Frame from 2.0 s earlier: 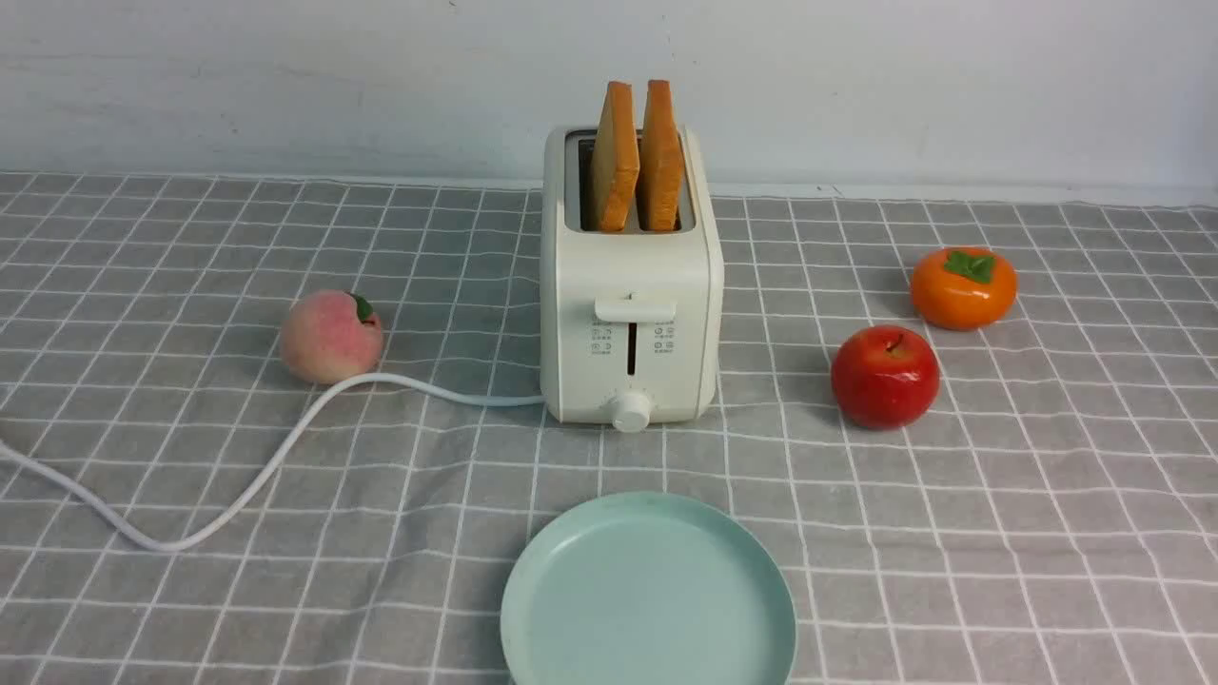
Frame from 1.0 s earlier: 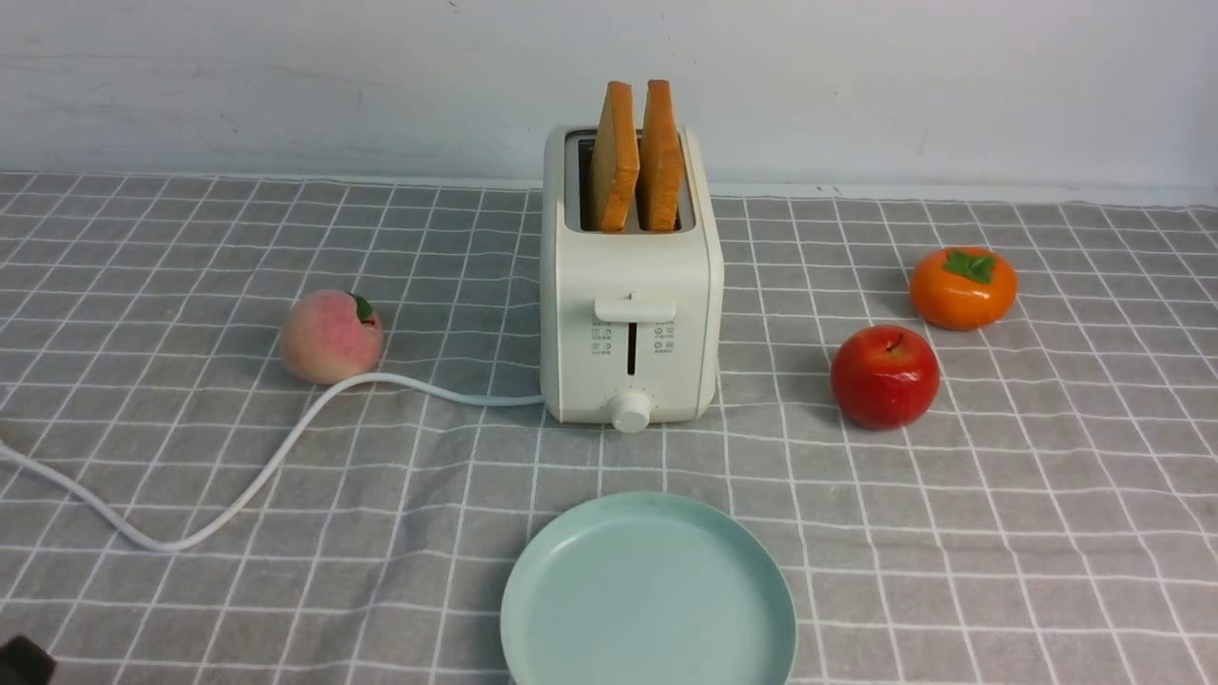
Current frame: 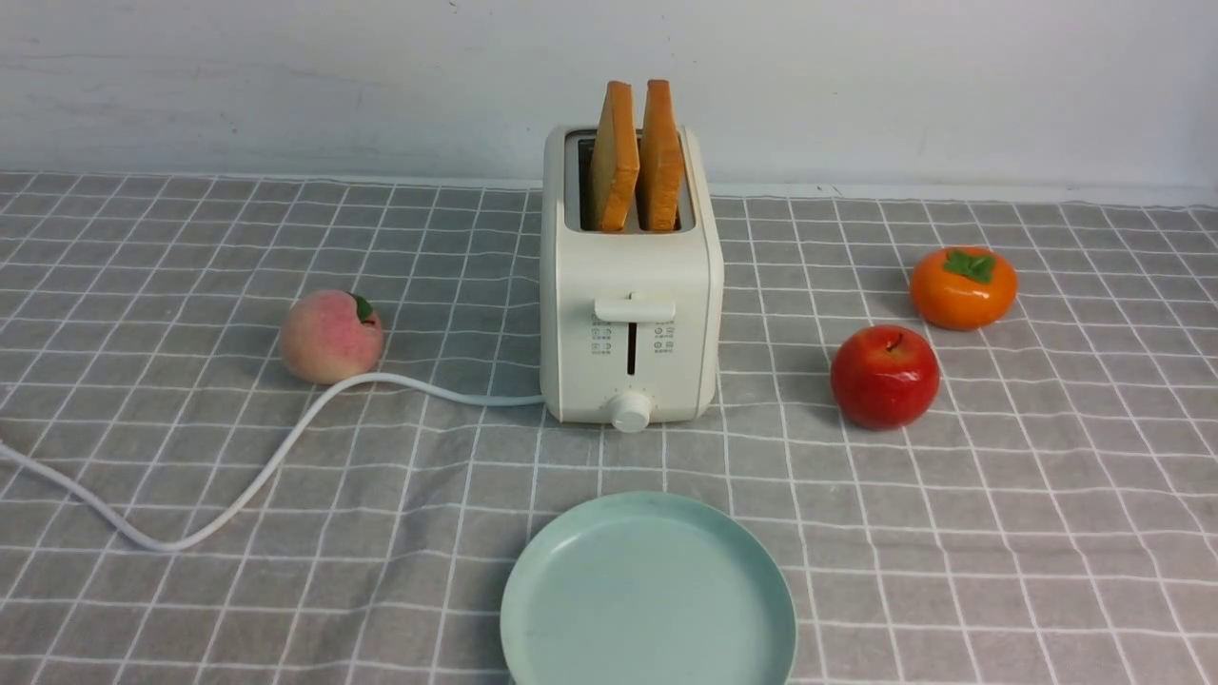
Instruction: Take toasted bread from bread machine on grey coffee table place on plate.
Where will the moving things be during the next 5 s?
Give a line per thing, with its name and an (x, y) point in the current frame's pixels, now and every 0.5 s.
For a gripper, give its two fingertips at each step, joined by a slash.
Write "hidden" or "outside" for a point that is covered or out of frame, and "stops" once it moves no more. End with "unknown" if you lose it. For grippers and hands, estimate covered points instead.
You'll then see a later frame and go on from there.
toasted bread slice: (660, 166) (660, 166) (660, 166) (668, 166) (764, 65) (739, 323) (692, 545) (666, 571) (670, 590) stops
robot's left gripper: outside (116, 593)/(116, 593) (78, 616)/(78, 616) (60, 622)/(60, 622) (58, 634)/(58, 634) (85, 621)/(85, 621) (94, 620)/(94, 620) (95, 601)/(95, 601) (139, 329)/(139, 329) (486, 249)/(486, 249) (593, 127)/(626, 126)
robot's right gripper: outside (1140, 233)/(1145, 234) (719, 182)/(765, 187) (663, 174)/(717, 175) (758, 68)/(772, 68) (910, 117)/(925, 115) (705, 517)/(714, 516) (706, 548)/(737, 550) (982, 457)/(1031, 444) outside outside

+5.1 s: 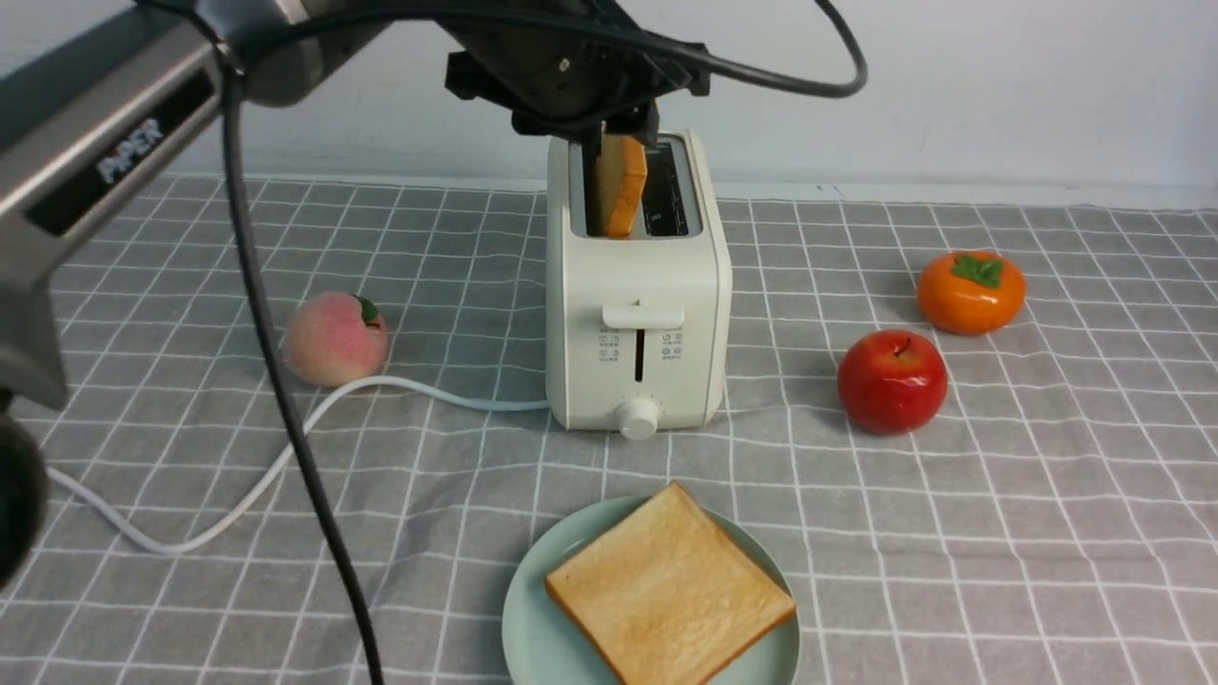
toasted bread slice: (670, 590) (670, 590) (670, 590) (670, 590) (683, 592) (697, 594) (710, 596) stops
toasted bread slice: (620, 171) (590, 173) (615, 342) (639, 512) (648, 545) (657, 578) (666, 611) stops
pale green plate: (649, 611) (649, 611) (649, 611) (649, 611) (664, 615) (679, 618) (695, 622) stops
robot's left gripper: (601, 131)/(653, 130) (576, 159)/(600, 163) outside (612, 455)/(630, 455) (660, 573)/(678, 572) (536, 553)/(586, 562) (303, 406)/(303, 406) (114, 621)/(114, 621) outside outside outside

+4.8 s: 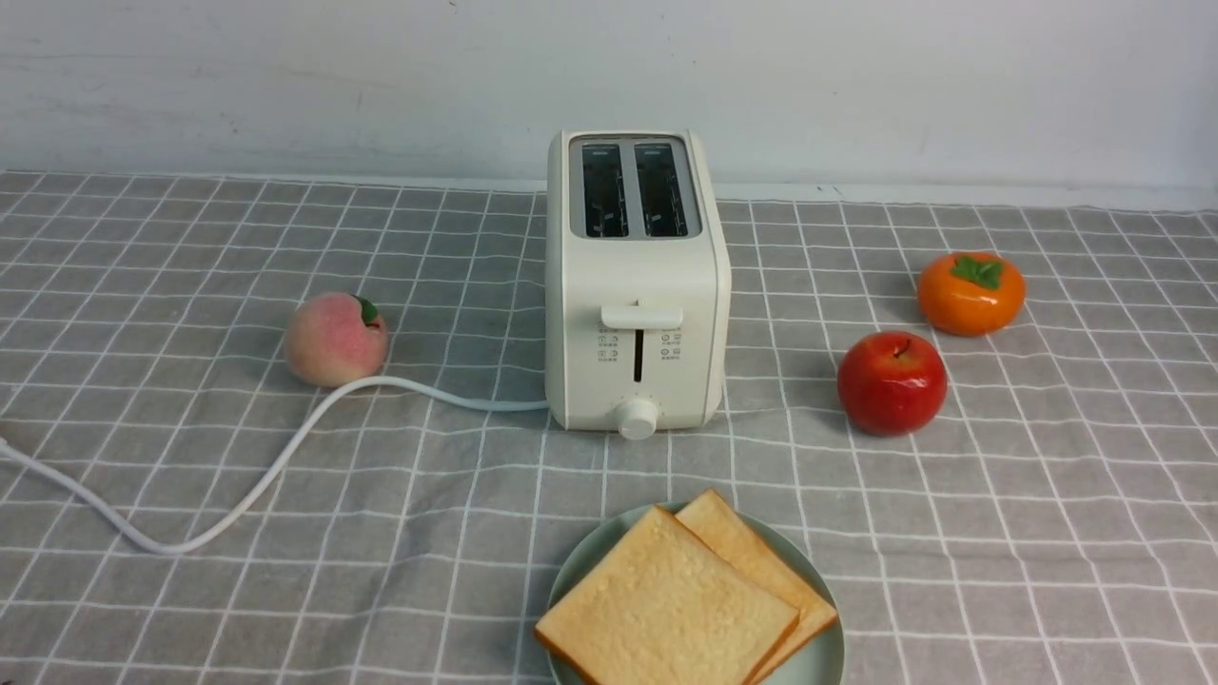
robot's left gripper: outside (40, 658)/(40, 658) outside stops

